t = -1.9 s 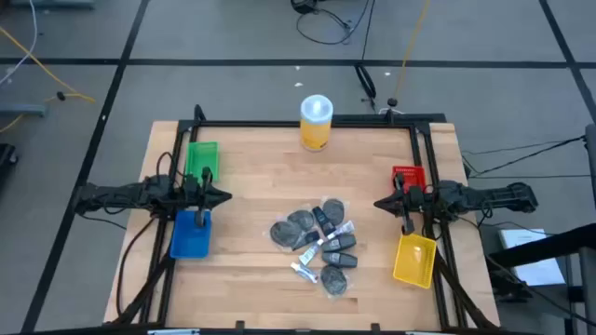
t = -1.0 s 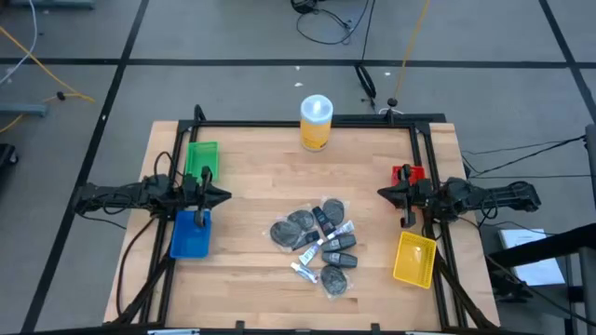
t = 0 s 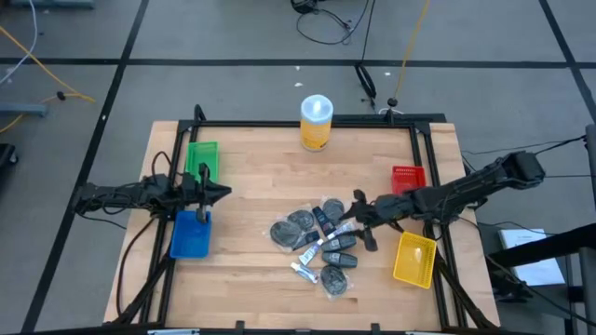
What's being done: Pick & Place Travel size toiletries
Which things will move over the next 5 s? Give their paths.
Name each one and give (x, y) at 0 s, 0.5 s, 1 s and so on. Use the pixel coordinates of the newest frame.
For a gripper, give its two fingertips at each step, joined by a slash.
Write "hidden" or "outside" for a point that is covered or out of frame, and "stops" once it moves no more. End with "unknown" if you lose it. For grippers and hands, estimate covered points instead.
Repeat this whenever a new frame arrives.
gray roll-on deodorant: (339, 243) (339, 243) (338, 245) (348, 226) (369, 203) (396, 183) (403, 181) hidden hidden hidden (388, 167)
red basket: (409, 187) (409, 187) (409, 187) (409, 187) (409, 187) (409, 187) (409, 187) (407, 185) (395, 173) (391, 166) (392, 165)
robot's right gripper: (340, 235)/(338, 221) (346, 249)/(343, 232) (343, 253)/(341, 241) (344, 248)/(343, 236) (371, 205)/(376, 196) (398, 191)/(408, 186) (403, 187)/(414, 184) (397, 189)/(408, 185) (387, 175)/(397, 170) (385, 174)/(396, 170) (386, 164)/(399, 160)

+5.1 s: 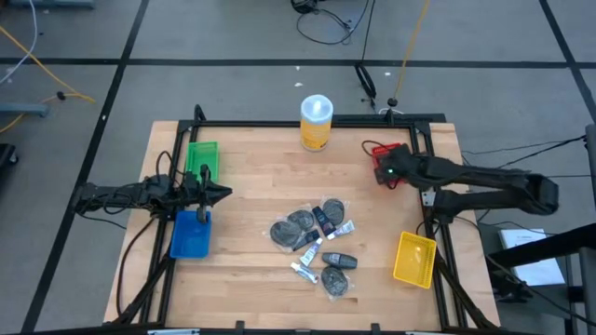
wrapped round gray scrubber: (285, 234) (285, 234) (285, 234) (285, 234) (285, 234) (285, 237) (273, 229) (243, 194) (213, 160) (203, 158) (201, 158)
robot's left gripper: (233, 191)/(233, 192) (238, 192)/(238, 193) (261, 199)/(261, 200) (279, 212)/(279, 214) (281, 214)/(284, 226) (282, 224)/(283, 230) (272, 213)/(272, 213) (216, 155)/(216, 155) (206, 145)/(206, 145) (201, 154)/(201, 155) (202, 155)/(209, 163)
robot's right gripper: (385, 162)/(398, 158) (344, 198)/(347, 188) (332, 215)/(335, 204) stops

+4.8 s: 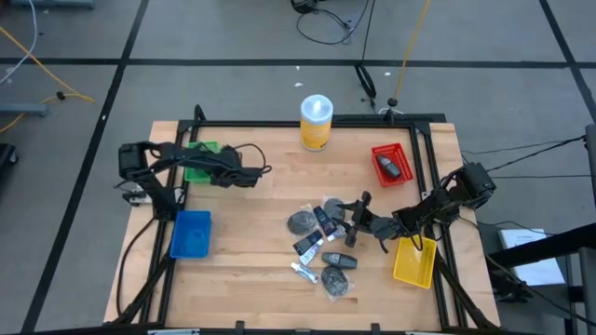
robot's left gripper: (203, 158)/(208, 162) (202, 149)/(214, 158) (215, 161)/(223, 165) (207, 164)/(208, 165) (206, 165)/(207, 165) (215, 162)/(215, 162) (206, 166)/(206, 166) (206, 160)/(209, 161) (262, 166)/(264, 169) (282, 189)/(283, 192) (295, 195)/(297, 198)
robot's right gripper: (331, 216)/(336, 206) (331, 216)/(336, 206) (331, 217)/(336, 206) (331, 217)/(336, 206) (331, 217)/(336, 206) (331, 217)/(336, 206) (331, 217)/(336, 206) (331, 217)/(336, 206) (330, 221)/(334, 211) (317, 227)/(321, 215) (319, 224)/(325, 211)

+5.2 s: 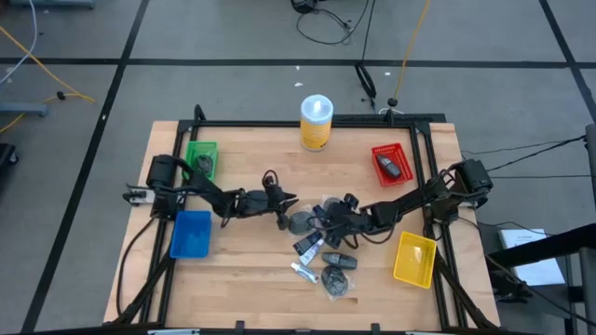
wrapped round gray scrubber: (332, 210) (328, 207) (332, 208) (348, 205) (356, 197) stops
dark navy tube: (324, 220) (322, 215) (329, 213) (344, 208) (345, 201) (340, 200) (336, 200) (336, 200) (336, 200) (336, 202) hidden
robot's right gripper: (321, 224)/(327, 212) (324, 220)/(325, 216) (333, 219)/(334, 218) (348, 209)/(349, 208) (344, 206)/(350, 198) (338, 203)/(344, 194) (335, 203)/(336, 200) (334, 201)/(336, 197) (325, 200)/(334, 187) (325, 201)/(328, 195) (343, 238)/(344, 234)

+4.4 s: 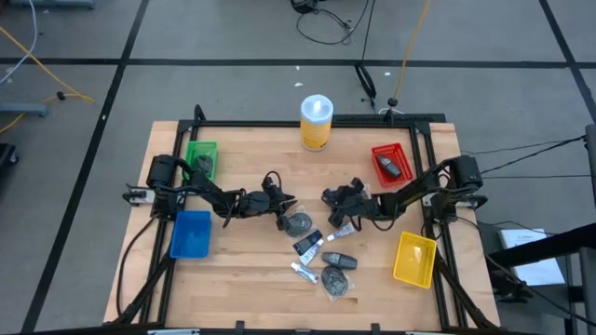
dark navy tube: (336, 202) hidden hidden hidden hidden hidden hidden (391, 246) stops
yellow basket: (414, 260) (414, 260) (414, 260) (413, 258) (408, 251) (403, 244) stops
robot's left gripper: (296, 197)/(297, 201) (296, 197)/(297, 201) (296, 197)/(297, 201) (296, 197)/(297, 201) (296, 197)/(297, 201) (296, 201)/(298, 204) (297, 202)/(298, 205) (304, 207)/(305, 211) stops
robot's right gripper: (325, 200)/(330, 193) (333, 225)/(334, 222) (390, 267)/(391, 266) (415, 260)/(418, 259) (399, 244)/(402, 242) (389, 242)/(395, 238) (371, 240)/(374, 234) (336, 233)/(338, 222) (335, 228)/(336, 213) (336, 227)/(337, 215) (343, 249)/(341, 234)

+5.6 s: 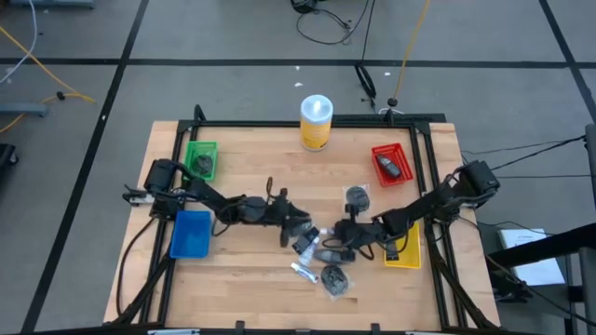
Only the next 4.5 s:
gray roll-on deodorant: (331, 257) (322, 249) stops
white and purple tube: (333, 232) (328, 215) (327, 212) (327, 216) (325, 230) (324, 236) (322, 221) (320, 219) (308, 217) (286, 213)
robot's left gripper: (311, 216)/(311, 220) (318, 199)/(323, 214) (324, 201)/(328, 212) (325, 212)/(326, 215) (325, 229)/(325, 233) (325, 235)/(324, 242) (316, 208)/(319, 225) (323, 212)/(325, 226) (323, 217)/(323, 220) (283, 212)/(283, 214)
robot's right gripper: (329, 231)/(330, 228) (322, 210)/(323, 208) (321, 209)/(322, 207) (321, 218)/(323, 213) (324, 237)/(326, 221) (321, 236)/(320, 232) (319, 220)/(320, 220) (319, 219)/(319, 218) (320, 220)/(320, 218) (324, 225)/(327, 211)

